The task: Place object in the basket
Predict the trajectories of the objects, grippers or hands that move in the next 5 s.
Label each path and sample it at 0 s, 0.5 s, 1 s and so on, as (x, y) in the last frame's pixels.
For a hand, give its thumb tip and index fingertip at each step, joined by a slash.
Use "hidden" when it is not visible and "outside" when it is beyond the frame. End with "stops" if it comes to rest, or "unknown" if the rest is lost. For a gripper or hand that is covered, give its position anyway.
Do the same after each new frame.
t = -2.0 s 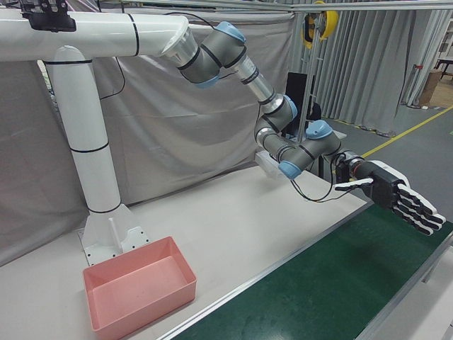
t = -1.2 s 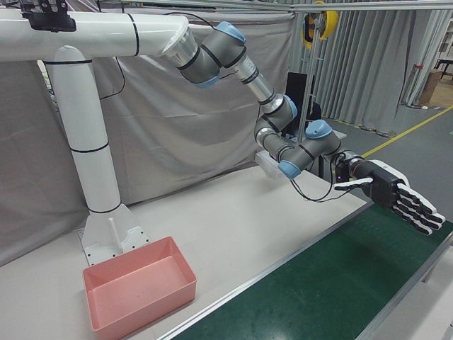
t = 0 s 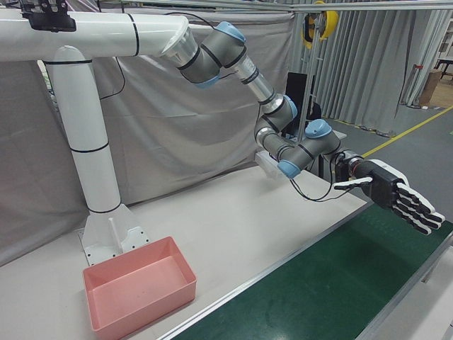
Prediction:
five-fingered robot hand: (334, 186)/(428, 233) (334, 186)/(428, 233) (334, 186)/(428, 233) (334, 186)/(428, 233) (334, 186)/(428, 233) (334, 186)/(428, 233) (334, 186)/(427, 234) (331, 193)/(422, 243) (328, 200)/(417, 252) (325, 204)/(413, 256) (322, 206)/(411, 258)

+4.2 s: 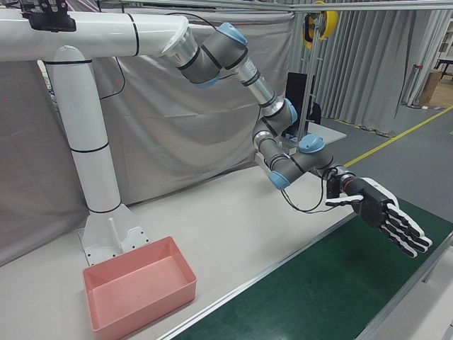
five-fingered robot hand: (326, 203)/(414, 256) (323, 205)/(412, 257) (321, 208)/(410, 258) (320, 208)/(408, 259) (319, 207)/(408, 259) (320, 207)/(407, 259) (320, 208)/(407, 259) (319, 208)/(407, 259) (319, 208)/(407, 259) (319, 208)/(407, 259) (316, 210)/(403, 263)

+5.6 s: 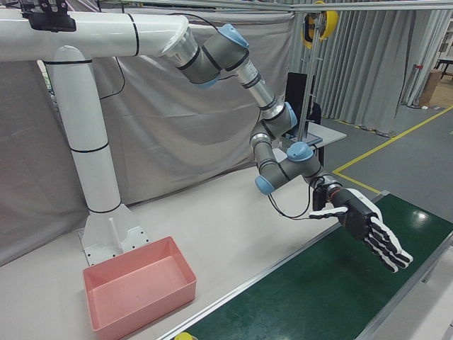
plastic drink bottle with yellow cap: (186, 339) (196, 339) (206, 339) (215, 339) (224, 339) (232, 338) (240, 333) (248, 328) (256, 322) (263, 316) (270, 311)
five-fingered robot hand: (309, 216)/(395, 271) (297, 224)/(381, 282) (285, 232)/(368, 292) (276, 236)/(360, 298) (270, 237)/(357, 300) (265, 243)/(355, 308) (262, 253)/(354, 320) (257, 263)/(348, 331) (247, 272)/(332, 337) (241, 278)/(323, 339) (238, 281)/(318, 339)

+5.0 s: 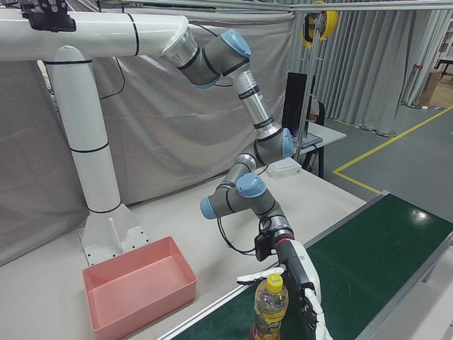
plastic drink bottle with yellow cap: (270, 311) (273, 305) (277, 300) (255, 287) (226, 272) (197, 257) (158, 251) (146, 248) (142, 245) (135, 251) (121, 278)
five-fingered robot hand: (237, 281)/(319, 339) (247, 287)/(301, 320) (256, 292)/(283, 300) (235, 281)/(252, 283) (205, 264)/(216, 268) (174, 248)/(181, 253) (136, 240)/(134, 246) (124, 229)/(117, 240) (120, 216)/(109, 235) (117, 206)/(103, 232) (118, 199)/(102, 236)

